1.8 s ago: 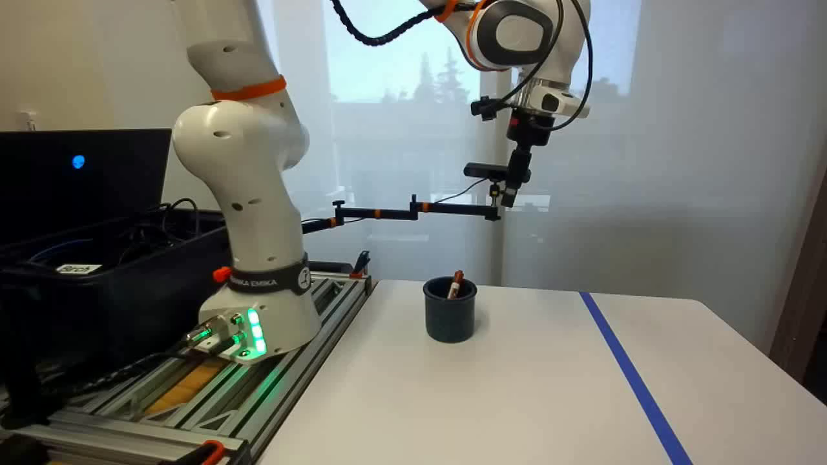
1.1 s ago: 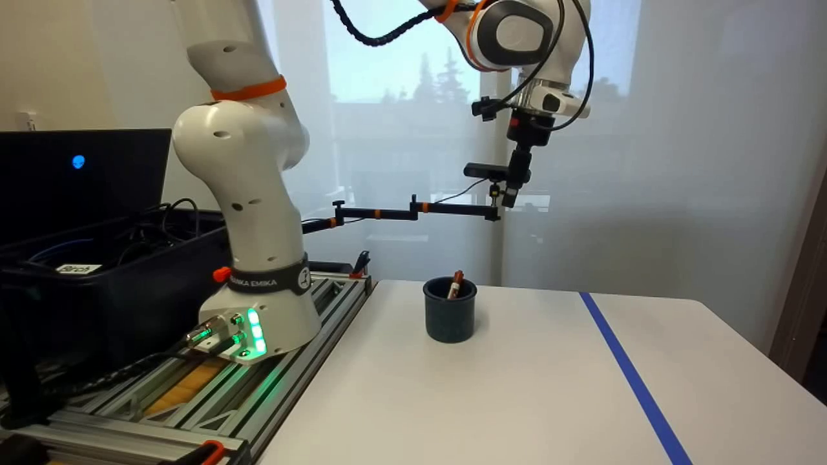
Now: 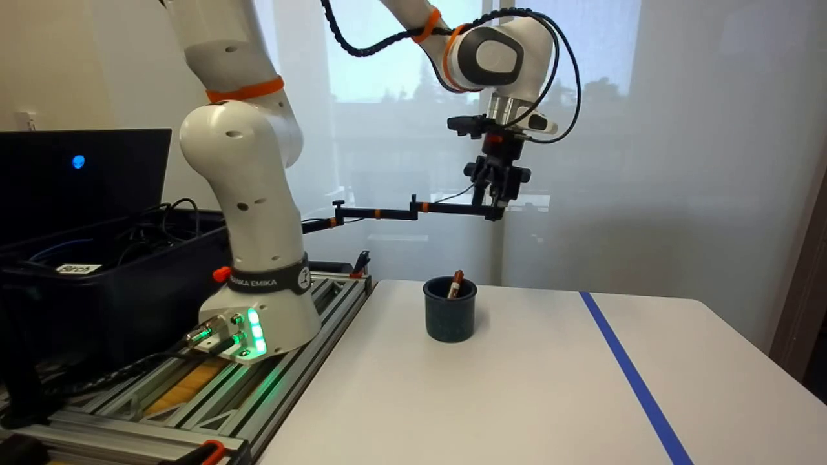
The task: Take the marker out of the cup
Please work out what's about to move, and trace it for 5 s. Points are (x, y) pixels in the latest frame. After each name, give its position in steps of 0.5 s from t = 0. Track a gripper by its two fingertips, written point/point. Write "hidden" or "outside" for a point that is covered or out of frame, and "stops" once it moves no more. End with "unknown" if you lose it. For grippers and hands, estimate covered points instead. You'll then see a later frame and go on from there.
gripper: (496, 218)/(477, 207) (471, 233)/(450, 219) (477, 234)/(454, 225) (483, 238)/(459, 230) (481, 254)/(455, 242) (475, 266)/(448, 253) (474, 275)/(446, 261) (468, 285)/(446, 272) (467, 285)/(448, 274) (472, 281)/(456, 272) (471, 281)/(458, 273)

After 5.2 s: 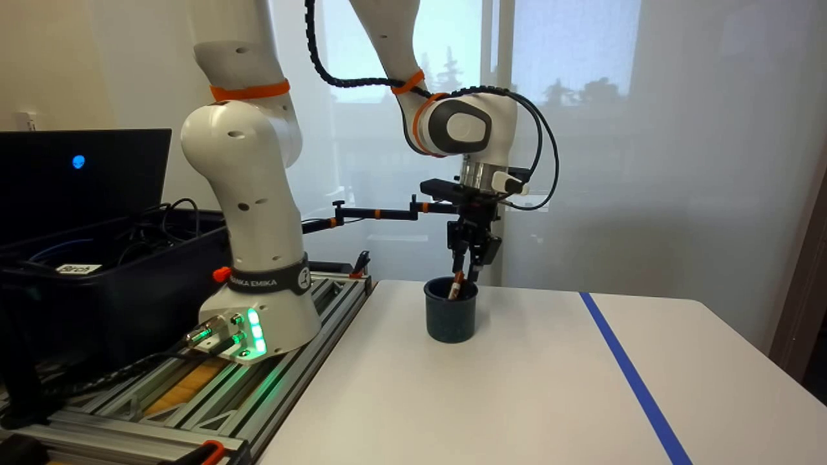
marker with red cap: (451, 300) (451, 300) (451, 300) (451, 300) (451, 300) (451, 300) (451, 300) (450, 298) (448, 297) (449, 284) (454, 264)
gripper: (472, 281)/(457, 273) (469, 280)/(455, 272) (460, 283)/(446, 274) (454, 283)/(442, 274) (456, 282)/(443, 272) (461, 281)/(449, 272) (463, 283)/(453, 275) (463, 281)/(458, 277) (463, 280)/(458, 277) (464, 266)/(459, 263) (470, 244)/(466, 242)

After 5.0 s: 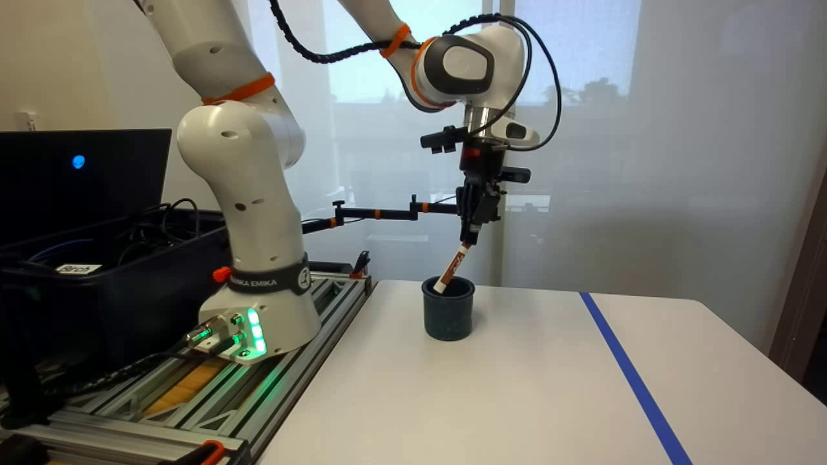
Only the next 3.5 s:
marker with red cap: (454, 264) (446, 268) (435, 292) (441, 316) (439, 327) (449, 341) (458, 356) (464, 366)
gripper: (470, 244)/(466, 242) (465, 244)/(462, 243) (454, 274)/(452, 270) (457, 300)/(456, 295) (455, 313)/(454, 308) (454, 316)/(453, 310) (421, 347)/(421, 323) (396, 370)/(399, 336)

